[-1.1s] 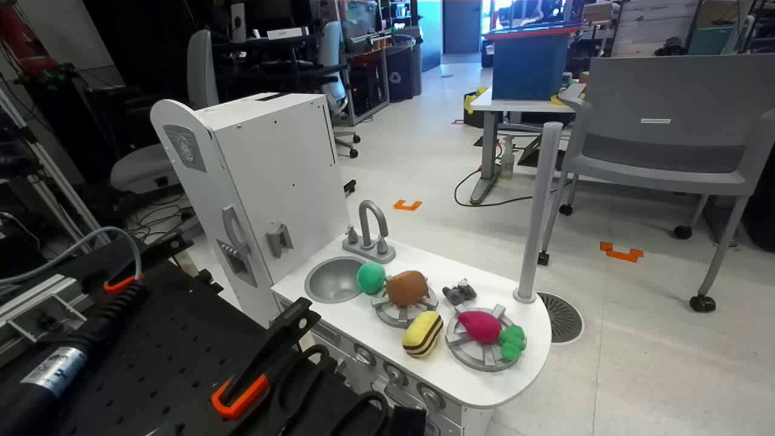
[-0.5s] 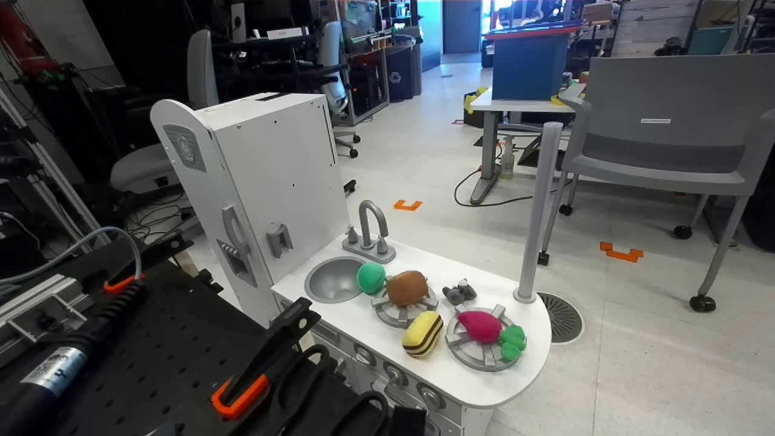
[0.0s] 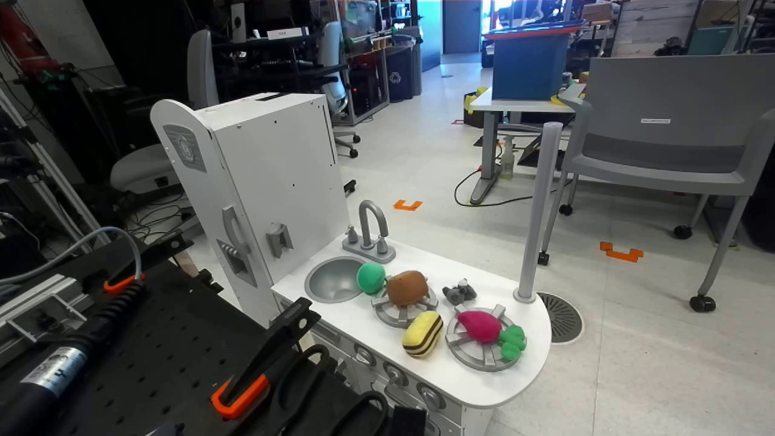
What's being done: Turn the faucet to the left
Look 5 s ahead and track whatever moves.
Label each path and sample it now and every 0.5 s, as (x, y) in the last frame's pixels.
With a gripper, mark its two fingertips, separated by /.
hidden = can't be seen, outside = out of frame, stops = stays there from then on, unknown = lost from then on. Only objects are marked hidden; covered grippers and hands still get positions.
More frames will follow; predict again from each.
gripper: outside (357, 50)/(303, 76) (405, 183)/(356, 193) (419, 236)/(375, 239) (395, 225)/(356, 230) (400, 220)/(363, 229) (395, 230)/(365, 238) (386, 233)/(376, 236) (384, 235)/(375, 238) (357, 255)/(348, 257) (316, 262)/(305, 262)

